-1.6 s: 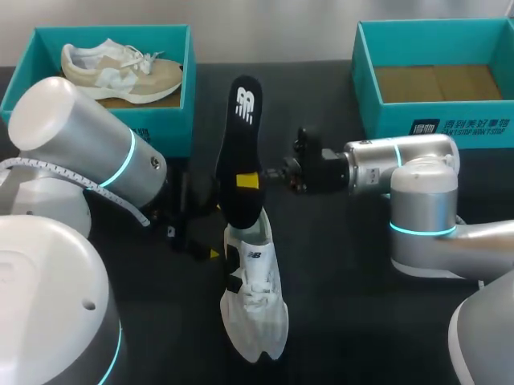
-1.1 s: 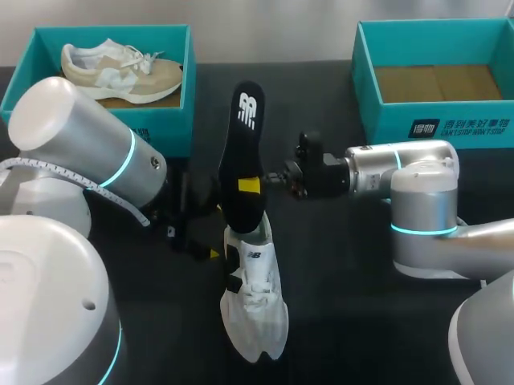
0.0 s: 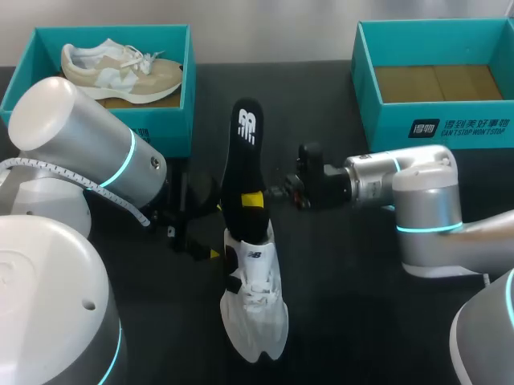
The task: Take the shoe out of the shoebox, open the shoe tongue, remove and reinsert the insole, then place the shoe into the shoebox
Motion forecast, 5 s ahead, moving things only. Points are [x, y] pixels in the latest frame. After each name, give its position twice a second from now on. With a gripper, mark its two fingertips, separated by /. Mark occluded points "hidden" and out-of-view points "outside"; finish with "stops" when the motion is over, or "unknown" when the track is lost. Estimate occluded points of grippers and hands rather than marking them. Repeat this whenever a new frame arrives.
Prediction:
black insole: [245, 176] [244, 186] [243, 197] [243, 207] [240, 203] [241, 199] [243, 197] [244, 198] [245, 211] [245, 218] [246, 225]
robot's right gripper: [241, 205]/[241, 204] [241, 222]/[241, 221] [241, 229]/[241, 229] [241, 240]/[240, 240] [236, 239]/[235, 236] [234, 234]/[233, 230] [234, 228]/[232, 223] [232, 219]/[232, 216] [235, 231]/[235, 231] [233, 240]/[233, 239] [235, 251]/[235, 251]

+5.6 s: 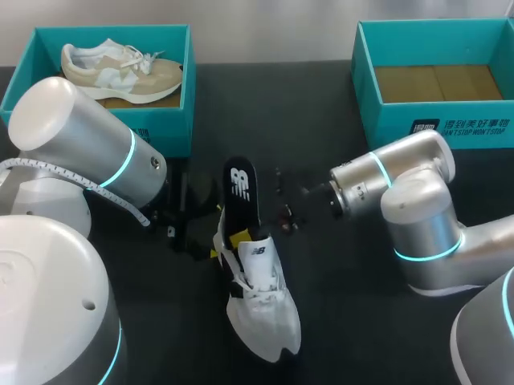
black insole: [245, 223] [245, 222] [245, 222] [245, 224] [244, 235] [244, 240] [244, 242] [245, 241] [247, 251] [246, 258] [249, 257]
robot's right gripper: [232, 247]/[232, 245] [233, 241]/[232, 237] [231, 228]/[230, 225] [229, 227]/[229, 226] [229, 242]/[229, 242] [231, 253]/[231, 253] [228, 247]/[227, 243] [227, 236]/[227, 234] [230, 246]/[230, 245] [227, 253]/[227, 252] [224, 244]/[224, 239]

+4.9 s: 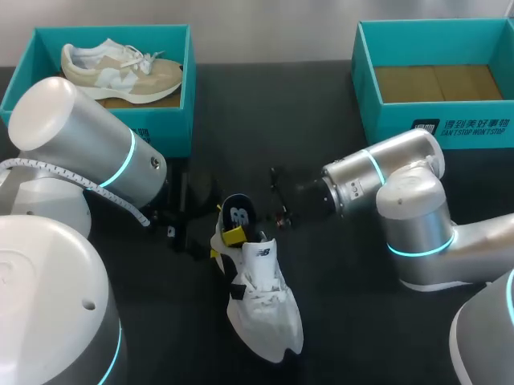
black insole: [248, 257] [251, 258] [252, 263] [253, 271] [253, 272] [253, 274] [255, 280] stops
robot's left gripper: [215, 218]/[215, 258] [215, 218]/[215, 258] [215, 218]/[215, 258] [215, 218]/[215, 258] [215, 218]/[215, 258] [215, 218]/[215, 258] [215, 218]/[215, 258] [215, 218]/[215, 258] [215, 218]/[215, 258] [215, 217]/[214, 258] [205, 213]/[205, 253]
robot's right gripper: [224, 245]/[224, 241] [230, 240]/[230, 237] [235, 245]/[234, 244] [234, 255]/[234, 255] [232, 244]/[232, 239] [234, 243]/[234, 243] [233, 254]/[234, 254] [232, 242]/[232, 239] [232, 247]/[232, 247] [230, 242]/[231, 238] [235, 230]/[237, 223]

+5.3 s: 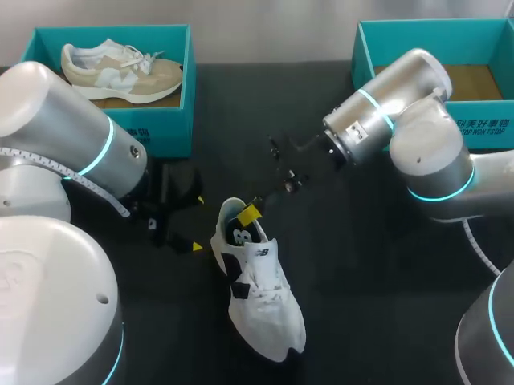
robot's left gripper: [199, 211]/[198, 252] [173, 207]/[170, 246] [133, 190]/[120, 225] [103, 162]/[80, 197] [100, 159]/[76, 193] stops
robot's right gripper: [239, 227]/[243, 220] [259, 199]/[269, 195] [256, 171]/[282, 171] [232, 174]/[272, 170] [223, 189]/[238, 187] [223, 195]/[223, 195] [222, 205]/[222, 205] [216, 220]/[216, 220] [233, 237]/[233, 237] [244, 241]/[244, 241] [246, 243]/[246, 243]

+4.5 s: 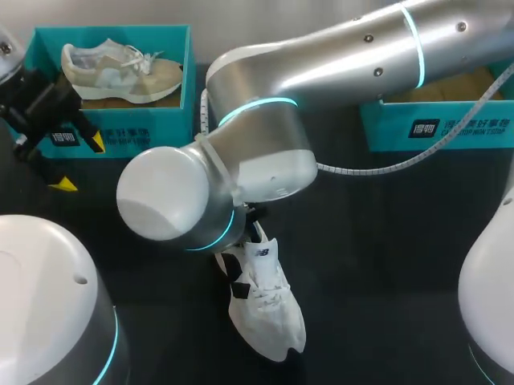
robot's right gripper: [244, 241]/[244, 241] [246, 243]/[246, 243] [252, 243]/[252, 243] [251, 249]/[251, 249] [250, 238]/[250, 238] [252, 247]/[252, 247] [250, 248]/[250, 248] [249, 257]/[249, 257] [247, 241]/[247, 241] [251, 249]/[251, 249] [236, 260]/[251, 253]

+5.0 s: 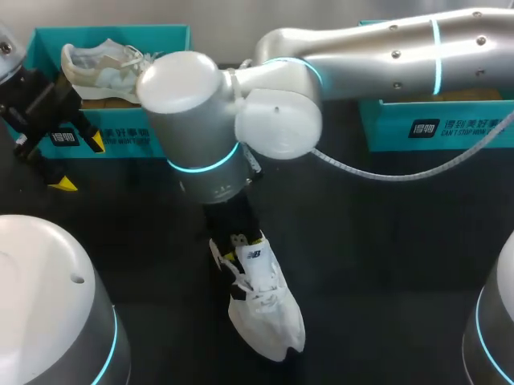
robot's right gripper: [236, 260]/[251, 253] [223, 268]/[263, 248] [228, 274]/[270, 255] [226, 290]/[272, 272] [240, 287]/[262, 278] [248, 275]/[261, 268] [246, 263]/[258, 256] [248, 259]/[254, 256] [254, 266]/[260, 262] [253, 275]/[258, 272] [248, 268]/[259, 255]

